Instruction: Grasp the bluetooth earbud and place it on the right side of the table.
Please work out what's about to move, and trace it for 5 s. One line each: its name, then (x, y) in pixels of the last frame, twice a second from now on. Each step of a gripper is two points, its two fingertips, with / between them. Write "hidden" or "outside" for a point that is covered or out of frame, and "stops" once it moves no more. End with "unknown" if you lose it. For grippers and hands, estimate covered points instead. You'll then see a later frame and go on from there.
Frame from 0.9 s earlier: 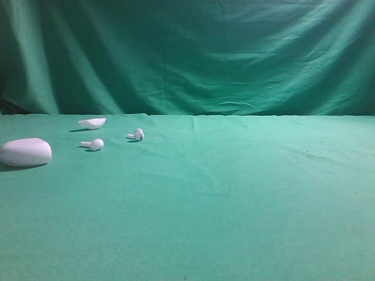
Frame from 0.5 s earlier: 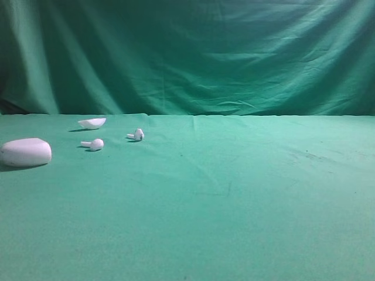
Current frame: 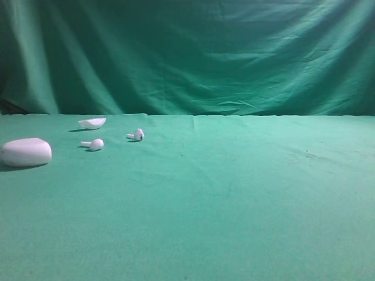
white bluetooth earbud: (137, 135) (137, 135) (137, 135) (137, 135) (137, 135) (137, 135) (137, 135) (136, 119) (136, 94) (214, 74) (330, 56)
black robot gripper: outside outside outside outside (241, 47)/(256, 50) (179, 74)/(208, 76) (125, 119)/(163, 119) (121, 119)/(151, 117) (129, 96)/(143, 95) (209, 77)/(223, 76) (324, 59)/(342, 58)

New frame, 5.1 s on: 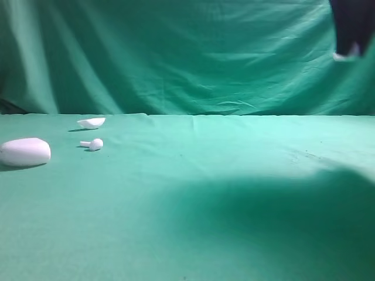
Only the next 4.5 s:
white bluetooth earbud: (349, 53) (366, 131) (369, 149) stops
black robot gripper: (342, 56)/(362, 56) (367, 138)/(373, 137) (360, 157)/(374, 156) outside outside outside outside outside outside outside

